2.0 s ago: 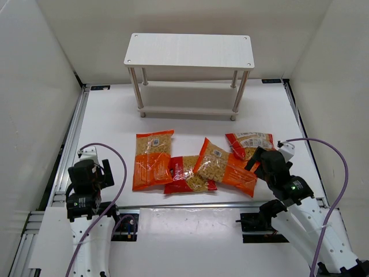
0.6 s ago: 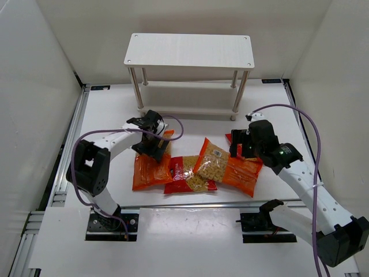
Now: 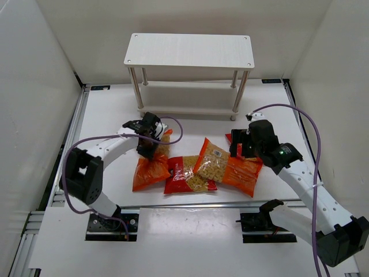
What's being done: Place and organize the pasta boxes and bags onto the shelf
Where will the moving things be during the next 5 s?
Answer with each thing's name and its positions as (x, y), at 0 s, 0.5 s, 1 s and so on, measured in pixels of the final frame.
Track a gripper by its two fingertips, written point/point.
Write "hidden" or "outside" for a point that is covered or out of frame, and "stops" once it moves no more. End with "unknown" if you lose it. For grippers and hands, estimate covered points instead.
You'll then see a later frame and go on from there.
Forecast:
orange pasta bag: (153, 160) (157, 151) (171, 112) (172, 98) (169, 106) (169, 104) (170, 103) (182, 106) (189, 103) (197, 97) (204, 92)
robot's left gripper: (149, 158)/(151, 159) (153, 145)/(155, 147) (165, 107)/(168, 108) (165, 93)/(168, 94) (164, 99)/(166, 100) (164, 98)/(166, 99) (165, 98)/(167, 98) (178, 101)/(180, 102) (186, 98)/(187, 98) (193, 88)/(194, 89) (200, 82)/(201, 83)
robot's right gripper: (230, 149)/(251, 148) (231, 147)/(252, 146) (231, 146)/(253, 146) (232, 146)/(253, 146) (232, 148)/(253, 148) (231, 150)/(251, 150) (229, 151)/(249, 150) (227, 151)/(247, 150) (225, 151)/(245, 150) (223, 154)/(243, 153) (224, 158)/(243, 159)

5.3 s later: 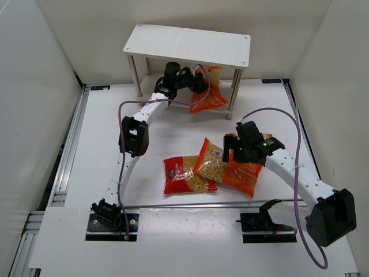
orange pasta bag: (227, 168) (227, 168) (227, 168) (227, 168) (227, 166) (220, 159) (191, 130) (164, 103) (161, 90) (166, 81) (170, 83)
robot's left gripper: (205, 79)/(211, 86) (196, 91)/(207, 98) (164, 120)/(179, 127) (135, 150)/(152, 157) (121, 145)/(140, 149) (120, 142)/(139, 145) (110, 137)/(130, 138) (106, 135)/(125, 134) (109, 137)/(127, 136) stops
robot's right gripper: (223, 159)/(243, 160) (222, 160)/(242, 160) (222, 152)/(242, 151) (218, 163)/(237, 163) (222, 165)/(224, 165) (218, 155)/(220, 155) (195, 129)/(197, 130) (166, 102)/(167, 103) (161, 83)/(161, 84) (167, 69)/(168, 70) (170, 71)/(171, 78)

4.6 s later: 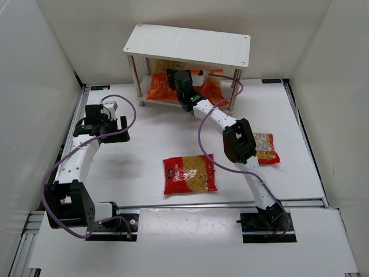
orange pasta bag: (167, 79) (170, 83) (167, 84) (167, 84) (167, 83) (165, 87) (165, 94) stops
red pasta bag: (253, 148) (253, 148) (253, 148) (253, 148) (253, 148) (253, 148) (253, 148) (252, 148) (250, 148) (250, 148) (263, 95)
robot's left gripper: (111, 139)/(129, 138) (111, 139)/(129, 138) (106, 117)/(124, 116) (118, 78)/(135, 78) (128, 71)/(141, 71) (133, 77)/(138, 78) (130, 94)/(145, 96) (121, 113)/(140, 115) (126, 129)/(145, 134) stops
robot's right gripper: (168, 70)/(169, 71) (168, 67)/(169, 78) (156, 87)/(167, 96) (209, 115)/(227, 116) (217, 114)/(235, 115) (218, 114)/(236, 116) (239, 120)/(259, 125) (244, 140)/(263, 143) (249, 143)/(249, 143) (253, 143)/(253, 143) (267, 97)/(267, 97)

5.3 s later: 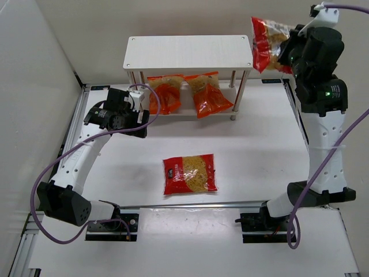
red pasta bag: (274, 46) (238, 36) (216, 37) stops
red pasta bag: (190, 174) (190, 174) (190, 174) (190, 174) (190, 174) (187, 174) (173, 164) (158, 108) (151, 43) (160, 42) (163, 44)
robot's left gripper: (127, 129)/(146, 134) (129, 130)/(147, 134) (129, 130)/(147, 134) (159, 138)/(175, 149) (183, 166)/(195, 179) (189, 171)/(189, 171) (171, 162)/(172, 163) (157, 106)/(158, 107) (145, 37)/(146, 37) (153, 31)/(162, 33) (109, 26)/(134, 23)
robot's right gripper: (284, 43)/(284, 43) (235, 33)/(235, 33) (216, 31)/(218, 31) (214, 44)/(241, 43) (273, 85)/(299, 94) (275, 88)/(301, 97) (271, 85)/(297, 94) (262, 84)/(286, 92) (255, 85)/(279, 92) (256, 90)/(280, 97) (247, 113)/(269, 118)

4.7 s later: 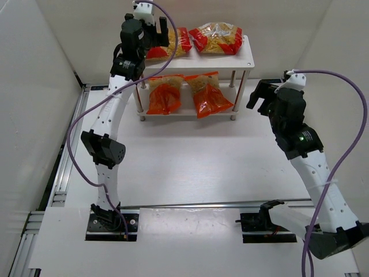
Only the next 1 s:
robot's left gripper: (145, 26)/(167, 29) (71, 91)/(96, 83) (75, 177)/(95, 169)
robot's right gripper: (253, 94)/(276, 100) (246, 125)/(267, 132) (243, 144)/(264, 151)

